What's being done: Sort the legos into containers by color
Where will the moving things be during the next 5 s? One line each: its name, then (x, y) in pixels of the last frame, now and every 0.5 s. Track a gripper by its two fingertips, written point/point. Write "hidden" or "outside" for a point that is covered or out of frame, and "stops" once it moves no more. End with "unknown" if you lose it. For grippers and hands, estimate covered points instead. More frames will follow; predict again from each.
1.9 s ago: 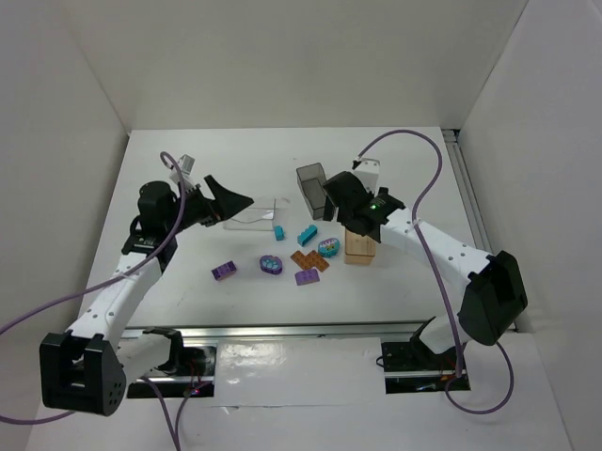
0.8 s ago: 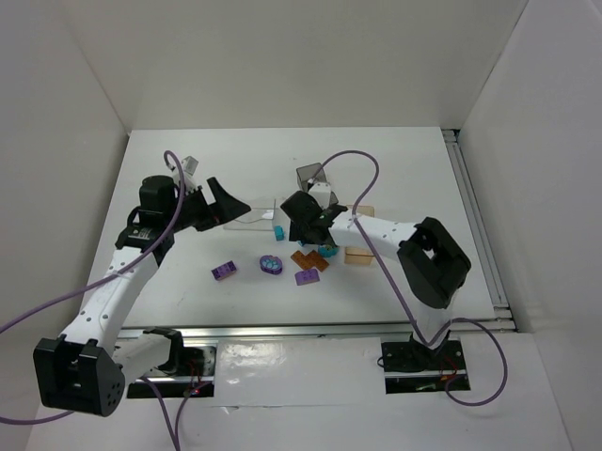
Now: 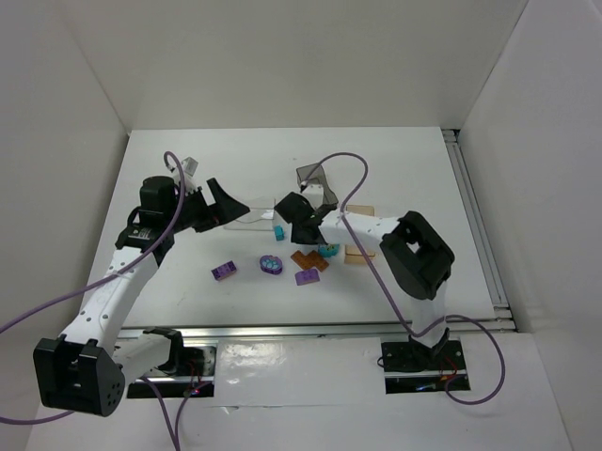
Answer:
small teal brick: (279, 233) (279, 233) (279, 233) (279, 233) hidden hidden hidden (361, 242) hidden hidden (363, 242)
robot's right gripper: (300, 236)/(308, 236) (359, 210)/(367, 213) (356, 219)/(371, 223) (291, 228)/(320, 224) (269, 236)/(288, 230) (290, 228)/(298, 227) (356, 211)/(364, 213) (336, 215)/(359, 218) (308, 239)/(335, 240) (308, 248)/(337, 254) (306, 239)/(330, 244)

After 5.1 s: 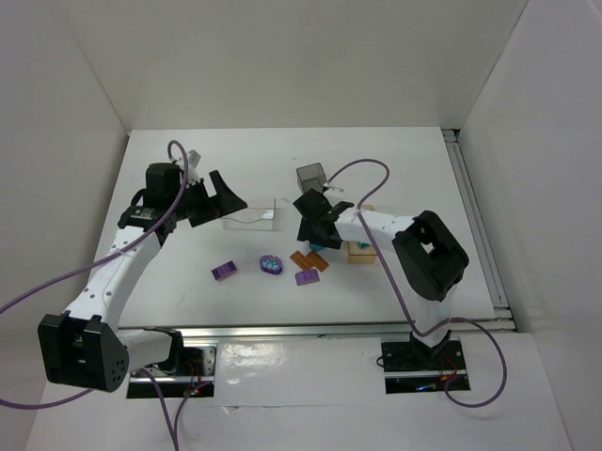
teal oval printed brick: (318, 242) hidden hidden (361, 236) (361, 236) (361, 236) (361, 236) (361, 236) (361, 236) (361, 236) hidden
purple oval printed brick: (271, 265) (271, 265) (271, 265) (271, 265) (271, 265) (270, 264) (272, 259) (251, 216) stops
robot's left gripper: (220, 214)/(244, 205) (220, 220)/(243, 211) (231, 228)/(255, 223) (241, 249)/(267, 246) (256, 272)/(284, 264) (261, 272)/(283, 260) (270, 262)/(278, 258) (245, 217)/(254, 213) (244, 216)/(268, 207) (215, 254)/(243, 239) (213, 273)/(239, 258)
robot's right gripper: (306, 239)/(328, 244) (312, 220)/(330, 224) (356, 215)/(374, 221) (342, 217)/(369, 224) (342, 216)/(371, 224) (341, 218)/(372, 226) (341, 222)/(371, 229) (342, 220)/(373, 227) (345, 221)/(376, 228) (344, 223)/(375, 231) (338, 229)/(369, 235)

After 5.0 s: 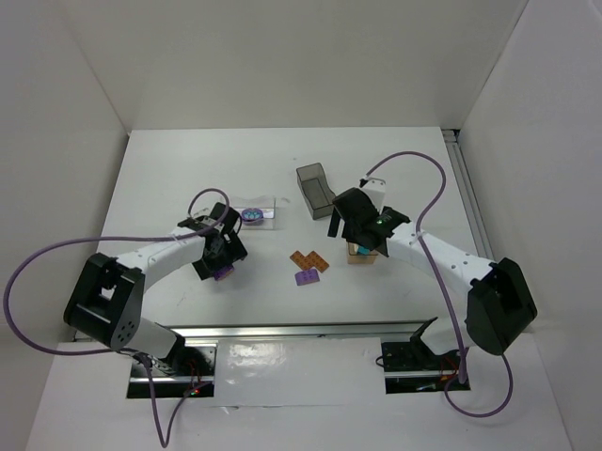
dark purple rectangular brick: (223, 271) (228, 269) (235, 224) (233, 212) hidden (229, 217) (229, 217) (229, 217) hidden (229, 217) (229, 217)
flat purple plate: (307, 277) (307, 277) (307, 277) (307, 277) (307, 277) (307, 277) hidden hidden hidden (241, 198) (235, 212)
robot's left gripper: (213, 274)/(239, 259) (218, 273)/(235, 263) (227, 225)/(244, 216) (217, 211)/(245, 199) (260, 229)/(290, 232) (290, 267)/(313, 283) (305, 274)/(322, 289) (307, 277)/(313, 282) (280, 237)/(288, 240) (239, 194)/(247, 193) (220, 209)/(245, 203)
robot's right gripper: (338, 229)/(369, 235) (337, 229)/(368, 235) (337, 229)/(368, 235) (339, 228)/(370, 235) (344, 233)/(375, 240) (365, 227)/(397, 239) (366, 230)/(398, 242) (365, 230)/(397, 242) (366, 229)/(398, 241) (366, 229)/(398, 241) (359, 234)/(391, 242)

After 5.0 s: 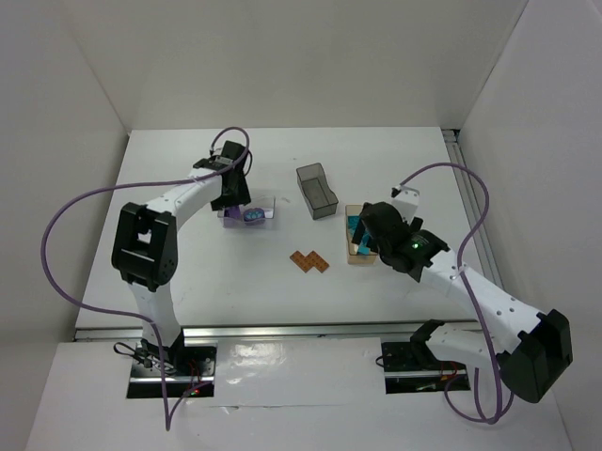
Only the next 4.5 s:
flat orange plate: (318, 261) (318, 261) (318, 259) (319, 255) hidden hidden (313, 189) stops
robot's left gripper: (222, 208)/(243, 204) (221, 192)/(251, 184) (219, 198)/(250, 190) (219, 202)/(250, 194) (217, 202)/(248, 194) (213, 201)/(244, 192) (212, 203)/(243, 194) (209, 204)/(240, 195) stops
robot's right gripper: (362, 232)/(394, 241) (318, 260)/(346, 251) (314, 272)/(336, 259) (320, 261)/(328, 256) (315, 236)/(325, 232) (317, 183)/(327, 181) (311, 208)/(331, 203) (297, 266)/(317, 252) (303, 254)/(312, 248) (317, 185)/(327, 183)

